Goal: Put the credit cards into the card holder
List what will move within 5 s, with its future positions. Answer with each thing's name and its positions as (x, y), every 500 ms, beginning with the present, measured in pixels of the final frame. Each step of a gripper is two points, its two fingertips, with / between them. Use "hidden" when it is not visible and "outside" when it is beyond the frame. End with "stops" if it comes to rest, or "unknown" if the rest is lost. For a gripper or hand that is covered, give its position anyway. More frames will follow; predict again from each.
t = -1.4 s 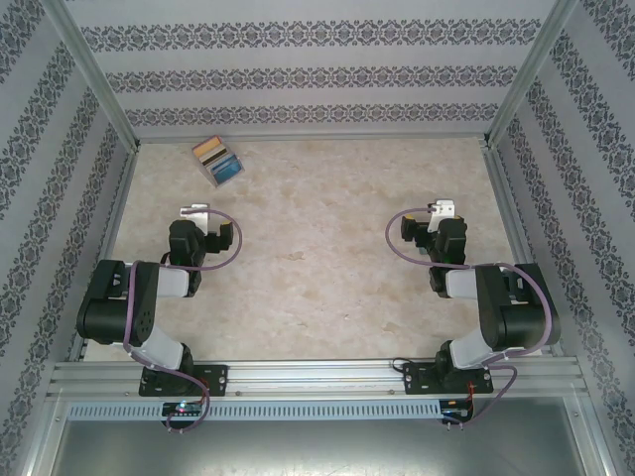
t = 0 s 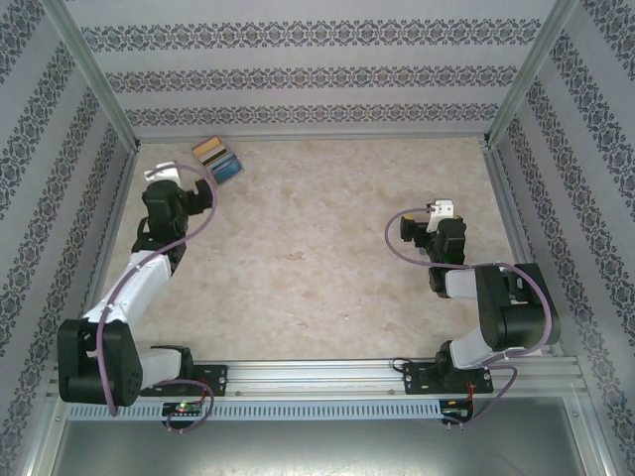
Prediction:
clear tray of credit cards: (217, 162) (217, 162) (217, 162) (217, 162) (217, 162) (218, 162) (220, 162) (224, 168) (261, 194) (305, 228) (322, 238)
robot's left gripper: (164, 190)/(201, 182) (179, 182)/(209, 167) (195, 176)/(220, 162) (199, 183)/(220, 171) (201, 182)/(219, 172) (210, 167)/(231, 156) (219, 155)/(241, 148) (224, 159)/(244, 152) (261, 185)/(281, 177) (327, 232)/(353, 231) (287, 231)/(316, 239)

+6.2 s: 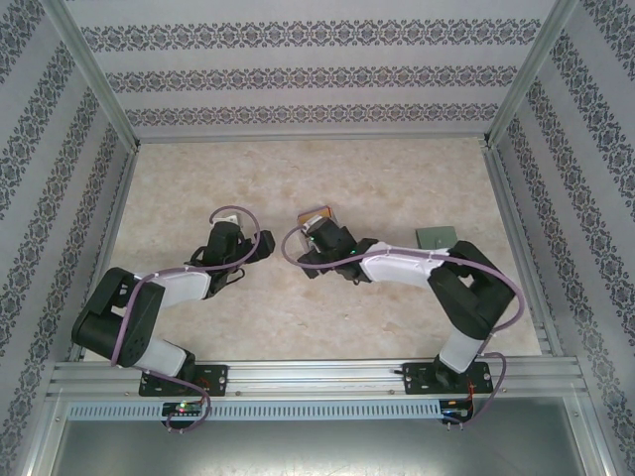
clear tray of credit cards: (320, 228) (330, 215) (337, 204) stops
green card holder: (438, 240) (438, 240) (435, 241) (424, 245) (413, 248) (392, 253) (365, 258) (354, 260) (348, 260) (341, 260) (339, 260)
robot's left gripper: (241, 245)/(268, 238) (238, 241)/(266, 233) (245, 244)/(272, 238) (251, 244)/(278, 239) (247, 242)/(275, 237) (252, 241)/(279, 238) (258, 241)/(286, 239) (286, 249)/(309, 249) (306, 258)/(322, 258) (317, 258)/(328, 257) (323, 257)/(332, 256)
robot's right gripper: (309, 258)/(337, 239) (349, 225)/(382, 217) (378, 202)/(413, 206) (438, 223)/(462, 237) (387, 240)/(405, 243) (407, 230)/(429, 239) (359, 247)/(379, 249) (366, 244)/(385, 252) (357, 244)/(372, 254) (338, 239)/(355, 250) (341, 254)/(355, 263)

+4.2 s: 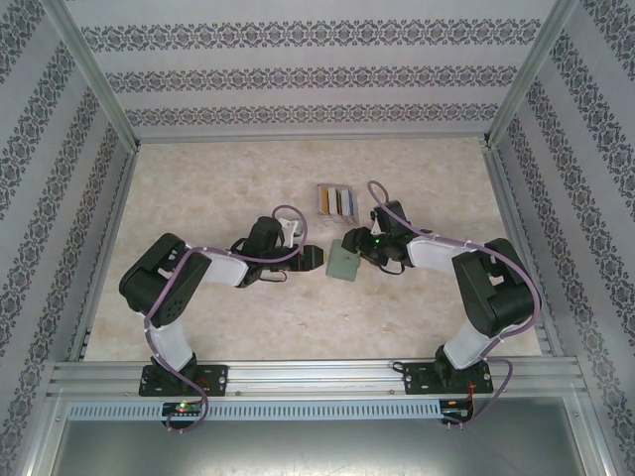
green card holder: (343, 260) (340, 260) (337, 260) (330, 259) (326, 257) (323, 257) (326, 262) (326, 264) (320, 263) stops
robot's left gripper: (313, 258)/(326, 258) (318, 258)/(328, 257) (324, 257)/(332, 256) (316, 255)/(328, 253) (311, 254)/(324, 250) (309, 257)/(309, 257) (311, 258)/(312, 258) (303, 260)/(316, 256) (307, 259)/(319, 255) (312, 260)/(313, 260) (312, 262)/(312, 262)
robot's right gripper: (345, 244)/(359, 253) (344, 240)/(360, 252) (339, 257)/(351, 265) (337, 258)/(346, 263) (333, 256)/(340, 261) (331, 254)/(337, 257) (330, 255)/(343, 258) (330, 260)/(343, 261) (326, 259)/(336, 260) stops

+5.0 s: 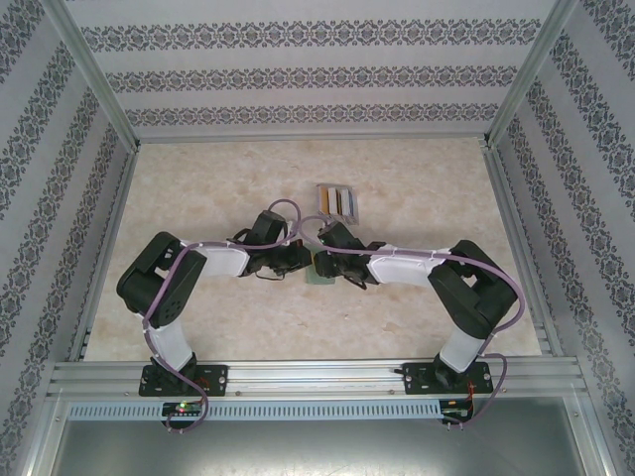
robot's left gripper: (312, 262)/(312, 262) (313, 256)/(313, 256) (313, 257)/(314, 257) (311, 254)/(311, 254) (306, 259)/(316, 255) (305, 257)/(320, 252) (303, 256)/(322, 251) (304, 254)/(323, 249) (305, 254)/(321, 250) (305, 251)/(318, 249) (302, 249)/(309, 248)
robot's right gripper: (322, 262)/(333, 260) (337, 252)/(340, 252) (322, 259)/(334, 255) (326, 253)/(327, 253) (349, 250)/(349, 249) (334, 245)/(334, 245) (331, 242)/(331, 242) (324, 238)/(325, 238) (328, 237)/(329, 237) (339, 236)/(340, 236) (349, 238)/(350, 238)

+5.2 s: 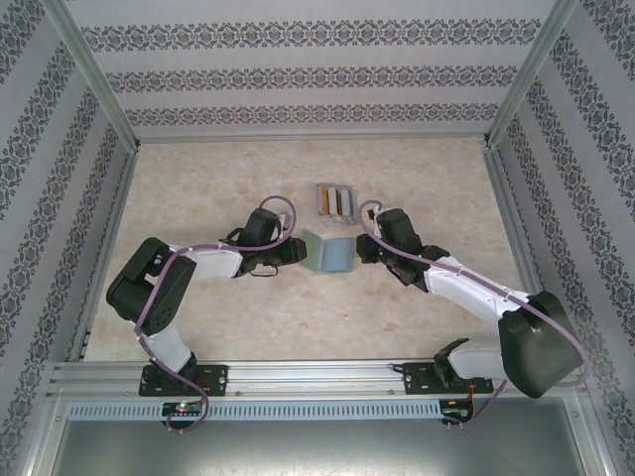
robot's right gripper: (360, 241)/(365, 241) (344, 249)/(355, 249) (329, 252)/(338, 252) (332, 254)/(345, 255) (333, 257)/(346, 259) (331, 259)/(342, 260) (314, 247)/(327, 250) (309, 238)/(321, 242) (326, 249)/(341, 255) (335, 254)/(350, 261) (335, 255)/(348, 261)

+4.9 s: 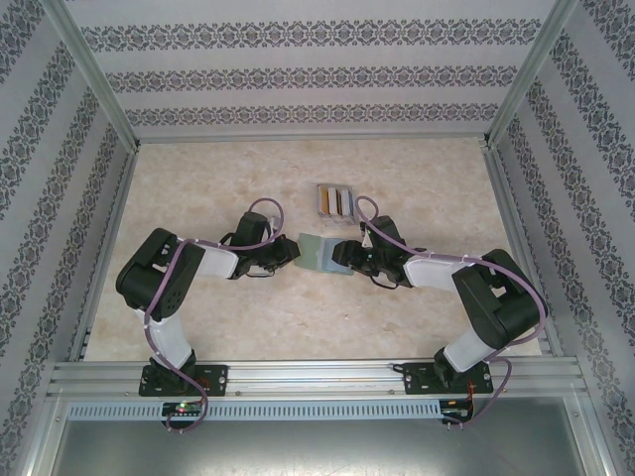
robot's right gripper: (335, 255)/(348, 261) (332, 254)/(344, 259) (331, 254)/(342, 259) (325, 247)/(333, 250) (318, 244)/(329, 249) (318, 241)/(323, 243) (313, 249)/(324, 252) (308, 255)/(324, 257) (311, 257)/(331, 256) (318, 257)/(331, 256) (319, 257)/(331, 257)

